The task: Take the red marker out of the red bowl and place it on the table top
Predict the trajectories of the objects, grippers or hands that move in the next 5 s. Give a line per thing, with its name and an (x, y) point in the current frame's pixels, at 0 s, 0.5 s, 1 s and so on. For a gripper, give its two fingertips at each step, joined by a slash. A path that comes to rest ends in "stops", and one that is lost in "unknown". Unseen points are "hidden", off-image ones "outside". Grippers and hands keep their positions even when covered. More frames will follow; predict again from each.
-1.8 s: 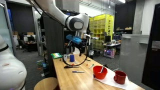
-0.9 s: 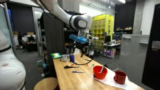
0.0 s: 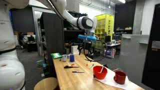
gripper: (89, 58)/(80, 55) (95, 59)/(86, 56) (100, 62)/(92, 59) (104, 63)/(95, 61) (106, 66)/(98, 63) (105, 67)/(97, 64) (104, 68)/(96, 65) (103, 69)/(95, 65) (102, 69)/(94, 65) (102, 69)/(94, 65) (103, 71)/(96, 66)

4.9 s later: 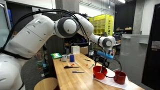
red marker: (101, 71) (100, 70) (100, 70) (100, 68) (101, 62) (99, 57) (89, 64) (79, 76) (75, 87) (76, 89) hidden
gripper: (103, 70)/(95, 66) (102, 71)/(96, 68) (100, 70)/(99, 69) (101, 68)/(100, 67) (102, 62)/(101, 62) (100, 57)/(99, 57) (92, 62)/(91, 62) (82, 75)/(82, 74) (79, 87)/(78, 86) (81, 89)/(80, 88) (85, 86)/(81, 81)

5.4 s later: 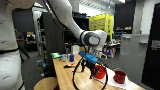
gripper: (90, 80)/(83, 73) (93, 74)/(85, 70) (94, 73)/(85, 69) (95, 81)/(87, 76) outside outside outside outside outside outside outside

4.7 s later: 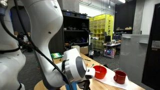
gripper: outside outside outside outside outside outside (74, 88)/(74, 88) (76, 86)/(76, 86) (77, 84)/(77, 84) (77, 88)/(75, 86) (80, 87)/(74, 83)

